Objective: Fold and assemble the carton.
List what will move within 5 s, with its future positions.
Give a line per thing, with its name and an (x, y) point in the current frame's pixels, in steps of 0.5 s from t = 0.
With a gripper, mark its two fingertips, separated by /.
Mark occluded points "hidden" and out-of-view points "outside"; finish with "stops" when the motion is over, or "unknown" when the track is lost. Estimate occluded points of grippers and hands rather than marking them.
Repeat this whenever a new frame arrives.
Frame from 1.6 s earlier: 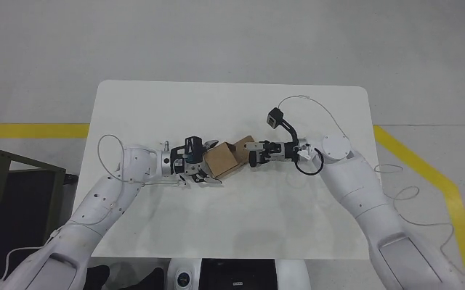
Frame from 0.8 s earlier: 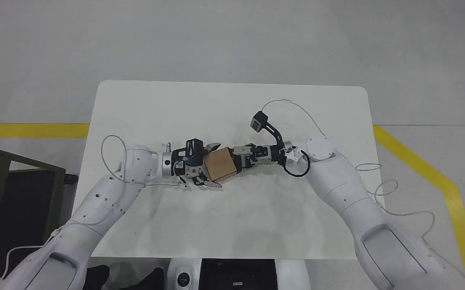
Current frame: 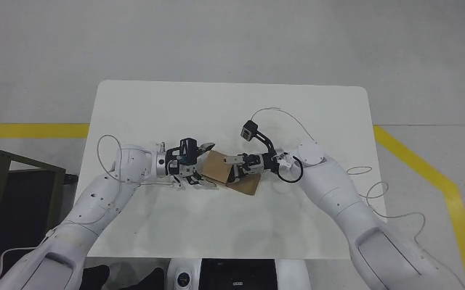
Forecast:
robot's right gripper: (226, 160)/(223, 174) (231, 156)/(229, 170) (247, 154)/(247, 171) (247, 150)/(244, 161) (235, 161)/(231, 171) (230, 160)/(226, 171) (228, 160)/(225, 171) (247, 147)/(247, 157) (260, 156)/(264, 166) (257, 158)/(259, 169) (257, 153)/(251, 166)

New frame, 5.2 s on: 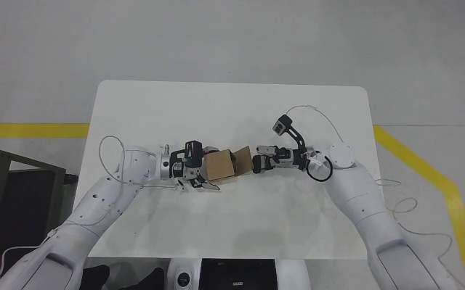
robot's right gripper: (258, 149)/(249, 164) (256, 155)/(247, 170) (248, 160)/(242, 173) (248, 157)/(237, 174) (243, 155)/(235, 176) (238, 157)/(235, 174) (240, 157)/(238, 169) (238, 160)/(235, 170) (236, 168)/(236, 173) (236, 173)/(238, 177) (237, 176)/(240, 179)

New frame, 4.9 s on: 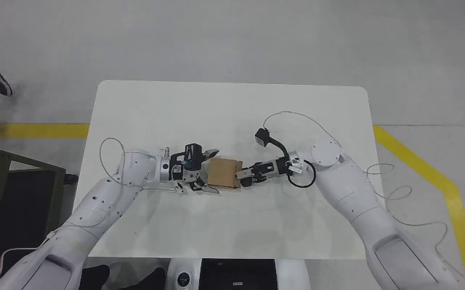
robot's left gripper: (218, 150)/(218, 194) (218, 151)/(218, 195) (219, 151)/(219, 195) (219, 151)/(219, 195) (219, 151)/(219, 195) (218, 152)/(218, 196) (218, 153)/(218, 196) (221, 154)/(220, 198) (220, 153)/(220, 197) (205, 146)/(208, 190) (171, 113)/(187, 157)
robot's right gripper: (236, 176)/(239, 179) (237, 178)/(240, 180) (234, 177)/(238, 179) (230, 177)/(234, 179) (226, 177)/(231, 178) (227, 174)/(231, 175) (233, 169)/(238, 171) (235, 170)/(239, 172) (227, 173)/(232, 175) (237, 160)/(242, 164) (252, 147)/(257, 144)

